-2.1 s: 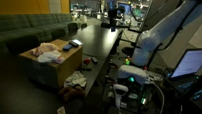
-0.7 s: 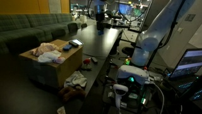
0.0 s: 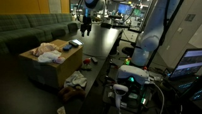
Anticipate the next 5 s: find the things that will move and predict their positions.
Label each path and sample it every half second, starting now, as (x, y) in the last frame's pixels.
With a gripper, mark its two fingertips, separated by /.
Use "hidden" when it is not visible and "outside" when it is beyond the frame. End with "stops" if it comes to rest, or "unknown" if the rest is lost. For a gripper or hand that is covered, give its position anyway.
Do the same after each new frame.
black rectangular eraser: (74, 44) (74, 44) (74, 44) (74, 44) (74, 44) (74, 44) (74, 44) (75, 43) (77, 42) (81, 39) (91, 41)
gripper: (88, 35)/(83, 37) (82, 38)/(77, 39) (79, 39)/(73, 41) (78, 40)/(72, 42) (78, 42)/(73, 44) (78, 43)/(73, 45) (77, 44)/(73, 46) (77, 43)/(74, 45) (77, 41)/(74, 43) (83, 39)/(80, 40) (93, 41)/(90, 42)

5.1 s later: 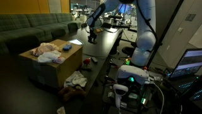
black rectangular eraser: (92, 42) (96, 47) (99, 53) (99, 55) (98, 57) stops
gripper: (94, 42)/(91, 43) (99, 47)/(97, 48) (101, 52)/(98, 54) (101, 55)/(98, 56) (101, 57)/(98, 58) (100, 57)/(97, 58) (100, 55)/(95, 57) (99, 54)/(94, 55) (97, 56)/(92, 58) (97, 58)/(93, 60) (98, 60)/(93, 61)

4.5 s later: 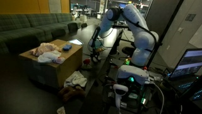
dark grey rectangular eraser: (94, 60) (94, 60) (94, 60) (94, 60) (95, 60) (96, 57) (95, 52) (93, 46) (90, 40) (87, 40) (84, 42)
gripper: (97, 58)/(93, 60) (98, 60)/(93, 61) (97, 60)/(92, 62) (96, 61)/(92, 62) (96, 61)/(93, 62) (97, 59)/(94, 60) (99, 51)/(96, 53) (98, 43)/(95, 45) (93, 38)/(90, 40) (88, 40)/(85, 42) (85, 43)/(82, 45)

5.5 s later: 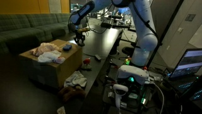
gripper: (83, 44)/(79, 45) (82, 45)/(78, 46) (81, 45)/(77, 46) (81, 45)/(76, 46) (81, 43)/(74, 44) (78, 40)/(71, 41) (77, 42)/(68, 41) (75, 44)/(66, 43) (73, 46)/(64, 45) (71, 47)/(63, 47) (72, 47)/(63, 47)

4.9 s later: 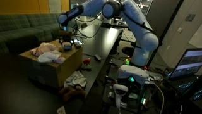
blue sponge: (67, 48) (67, 48) (67, 48) (67, 48) (67, 48) (68, 47) (72, 45) (78, 43) (87, 45) (93, 49) (95, 55)
gripper: (71, 47)/(63, 47) (72, 47)/(63, 47) (72, 47)/(64, 47) (71, 47)/(64, 48) (70, 48)/(65, 48) (70, 46)/(66, 47) (72, 45)/(69, 45) (78, 43)/(77, 43) (88, 44)/(87, 44) (94, 49)/(92, 49) (95, 55)/(94, 55)

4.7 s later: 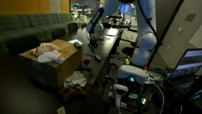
blue sponge: (94, 52) (96, 58) (96, 61) (95, 62) stops
gripper: (94, 51)/(93, 51) (96, 58)/(94, 58) (95, 61)/(94, 62) (95, 62)/(93, 62) (96, 60)/(91, 60) (94, 57)/(89, 58) (92, 58)/(87, 58) (91, 59)/(86, 60) stops

